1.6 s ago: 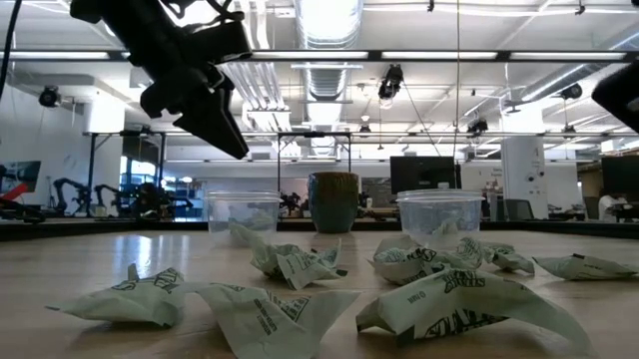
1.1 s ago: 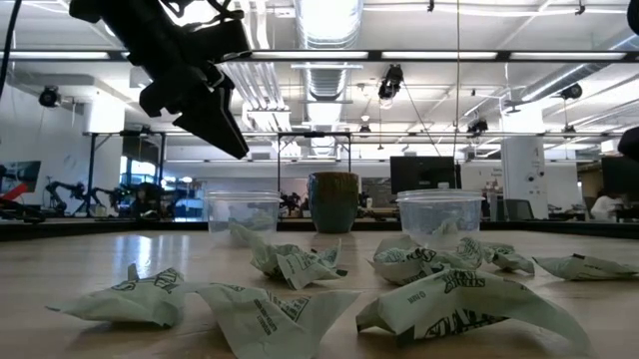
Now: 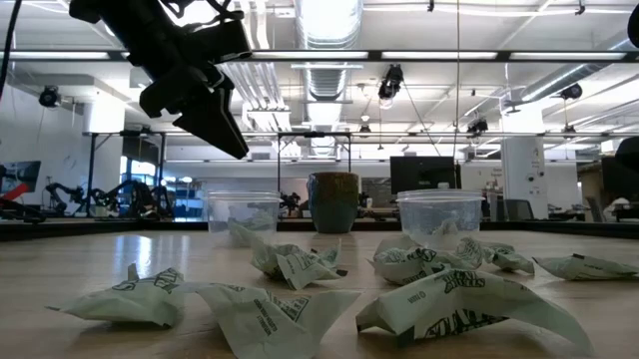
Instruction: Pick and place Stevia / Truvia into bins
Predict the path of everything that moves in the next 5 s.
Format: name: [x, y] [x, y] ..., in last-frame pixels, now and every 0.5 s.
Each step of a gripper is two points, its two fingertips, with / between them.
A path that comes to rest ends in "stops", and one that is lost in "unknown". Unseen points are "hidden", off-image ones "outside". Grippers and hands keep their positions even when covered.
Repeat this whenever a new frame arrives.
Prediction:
pale green stevia packet: hidden hidden hidden hidden [432, 164] [435, 183] [438, 202] [440, 221] stops
robot's left gripper: [242, 152]/[240, 155] [242, 152]/[240, 155] [242, 152]/[240, 155] [242, 152]/[240, 155] [242, 152]/[240, 155] [243, 152]/[241, 155] [260, 119]/[249, 116] [269, 210]/[254, 214] [283, 224]/[269, 229] [281, 239]/[266, 245] [283, 255]/[269, 262]
robot's right gripper: outside outside outside [482, 138]/[482, 138] [444, 166]/[444, 166] [443, 163]/[442, 157] [456, 148]/[450, 142] [458, 136]/[453, 132] stops

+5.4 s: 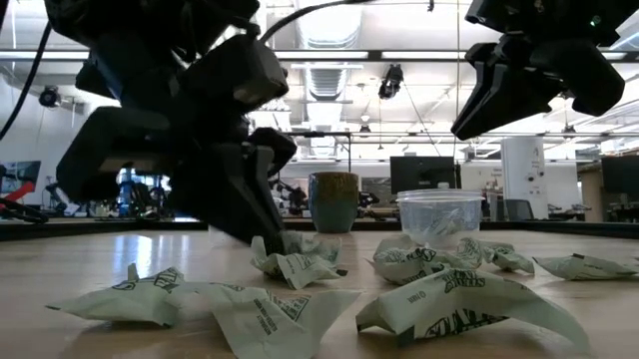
pale green stevia packet: [303, 245] [275, 148] [247, 157] [233, 224] stops
robot's left gripper: [279, 248]/[278, 249] [264, 150]/[264, 150] [231, 154]/[231, 154] [233, 164]/[230, 172] [239, 128]/[237, 135] [243, 124]/[241, 131] stops
robot's right gripper: [458, 137]/[455, 134] [459, 138]/[456, 135] [460, 139]/[457, 137] [460, 139]/[457, 137] [533, 162]/[525, 163] outside outside/[633, 215] outside/[629, 230] outside/[628, 227] outside outside

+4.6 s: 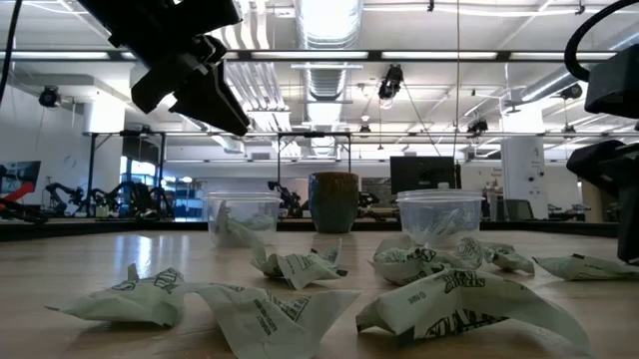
pale green stevia packet: hidden hidden [585, 191] [503, 180] [436, 174] [435, 195] [437, 219] stops
robot's left gripper: [244, 125]/[242, 131] [244, 125]/[242, 132] [244, 125]/[242, 132] [244, 125]/[242, 132] [244, 125]/[242, 132] [247, 123]/[245, 129] [281, 107]/[268, 108] [334, 188]/[321, 194] [350, 236]/[337, 241] [333, 249]/[319, 254] [328, 251]/[323, 253]
robot's right gripper: outside outside [516, 168]/[516, 167] [421, 151]/[421, 151] [409, 178]/[409, 177] [408, 180]/[408, 178] [414, 143]/[409, 139] [431, 120]/[426, 119] [436, 116]/[432, 115] stops

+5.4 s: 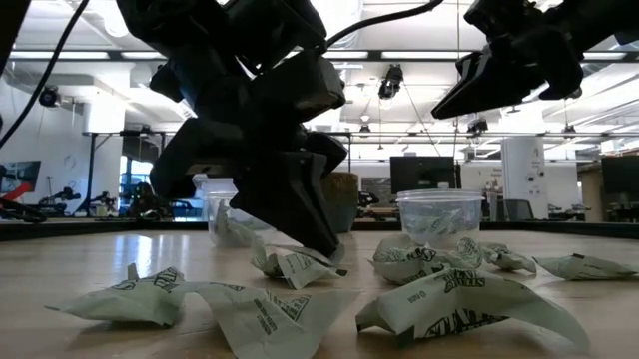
pale green stevia packet: [313, 256] [337, 220] [302, 164] [264, 157] [247, 178] [246, 197] [246, 215] stops
robot's left gripper: [326, 253]/[326, 253] [346, 209]/[346, 209] [321, 142]/[321, 142] [264, 151]/[264, 151] [251, 159]/[250, 161] [253, 147]/[251, 154] [249, 127]/[246, 132] stops
robot's right gripper: [437, 117]/[433, 116] [437, 118]/[434, 118] [437, 118]/[434, 118] [437, 118]/[434, 117] [437, 117]/[434, 117] [454, 98]/[446, 102] [486, 155]/[475, 160] [499, 201]/[488, 204] [513, 199]/[492, 202] [605, 202]/[573, 204] [612, 218]/[569, 218]

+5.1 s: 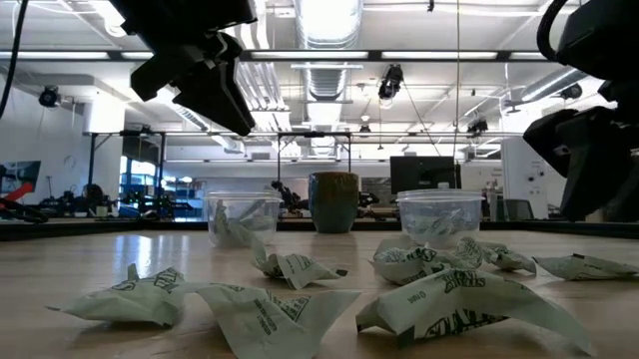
pale green stevia packet: [584, 267] [584, 264] [608, 253] [494, 146] [462, 155] [451, 192] [444, 214] stops
pale green stevia packet: [297, 268] [297, 268] [297, 268] [297, 268] [297, 268] [297, 268] [297, 268] [297, 268] [291, 266] [278, 232] [263, 155]
robot's left gripper: [249, 127]/[245, 132] [249, 126]/[245, 132] [249, 126]/[246, 132] [250, 126]/[247, 131] [251, 125]/[248, 130] [251, 125]/[248, 130] [265, 115]/[256, 115] [277, 201]/[262, 206] [272, 256]/[257, 264] [267, 256]/[266, 256] [258, 139]/[258, 139]
robot's right gripper: [619, 219]/[572, 219] outside/[592, 282] [629, 264]/[615, 261] [505, 136]/[505, 136] [445, 159]/[445, 159] [448, 177]/[448, 174] [451, 148]/[445, 143] stops

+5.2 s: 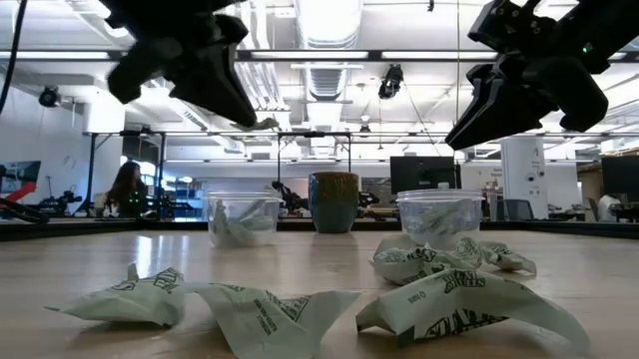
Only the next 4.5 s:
pale green stevia packet: [257, 125] [246, 169] [238, 212] stops
pale green stevia packet: [502, 257] [502, 257] [502, 257] [502, 257] [502, 257] [502, 257] [503, 259] [501, 259] [503, 259] [537, 254]
pale green stevia packet: [455, 255] [455, 255] [455, 255] [455, 255] [455, 255] [455, 255] [455, 254] [457, 253] [459, 253] [473, 256]
robot's left gripper: [252, 123]/[252, 123] [235, 162]/[235, 162] [240, 158]/[237, 164] [244, 146]/[240, 152] stops
robot's right gripper: [452, 147]/[448, 144] [452, 147]/[448, 144] [452, 147]/[448, 144] [476, 142]/[468, 144] [519, 149]/[504, 156] [514, 236]/[498, 241] [503, 256]/[482, 260] [498, 257]/[487, 257] [492, 257]/[492, 257] [528, 239]/[528, 239]

